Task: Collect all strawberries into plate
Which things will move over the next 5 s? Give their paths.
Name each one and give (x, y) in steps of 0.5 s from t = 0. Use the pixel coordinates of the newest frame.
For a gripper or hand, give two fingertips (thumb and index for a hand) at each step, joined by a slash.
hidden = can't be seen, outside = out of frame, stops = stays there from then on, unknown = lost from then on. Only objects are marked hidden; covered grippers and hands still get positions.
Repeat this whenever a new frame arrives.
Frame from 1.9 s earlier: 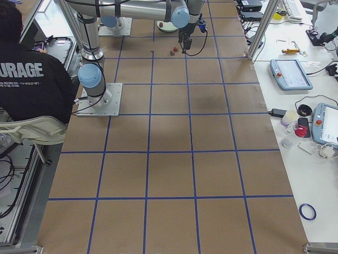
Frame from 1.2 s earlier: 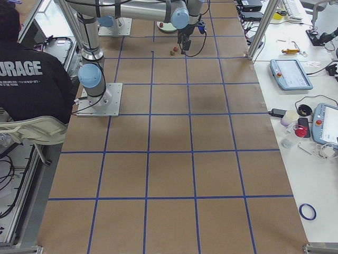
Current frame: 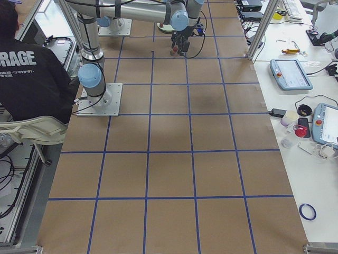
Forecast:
robot's left gripper: (172, 47)/(178, 53) (174, 49)/(176, 51) (177, 42)/(179, 45) (175, 28)/(175, 31) (170, 21)/(169, 23) (168, 20)/(167, 25) (174, 16)/(172, 23) (176, 22)/(177, 29) (175, 32)/(179, 37) (172, 40)/(178, 45) (170, 45)/(176, 51)

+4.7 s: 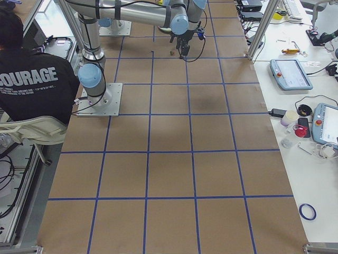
human hand: outside outside (37, 69)/(41, 66) (38, 71)/(44, 66) (36, 71)/(41, 67) (31, 70)/(37, 68) (28, 70)/(33, 68) stops
robot's left gripper: (171, 42)/(177, 48) (170, 47)/(176, 53) (171, 52)/(175, 56) (173, 51)/(175, 53) (176, 38)/(177, 41) (173, 22)/(172, 25) (170, 21)/(170, 24) (175, 15)/(173, 22) (181, 5)/(180, 13) outside outside
robot's right gripper: (178, 48)/(181, 59) (177, 49)/(180, 59) (176, 50)/(179, 60) (176, 50)/(179, 60) (176, 50)/(179, 60) (176, 50)/(179, 60) (177, 50)/(179, 60) (180, 50)/(183, 61) (183, 52)/(186, 62) (186, 51)/(189, 61) (188, 46)/(191, 55)

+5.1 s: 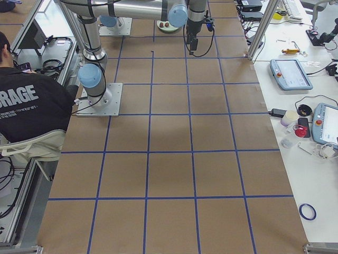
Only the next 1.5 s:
robot's right gripper: (188, 45)/(191, 54) (187, 42)/(188, 52) (185, 38)/(185, 49) (184, 37)/(184, 48)

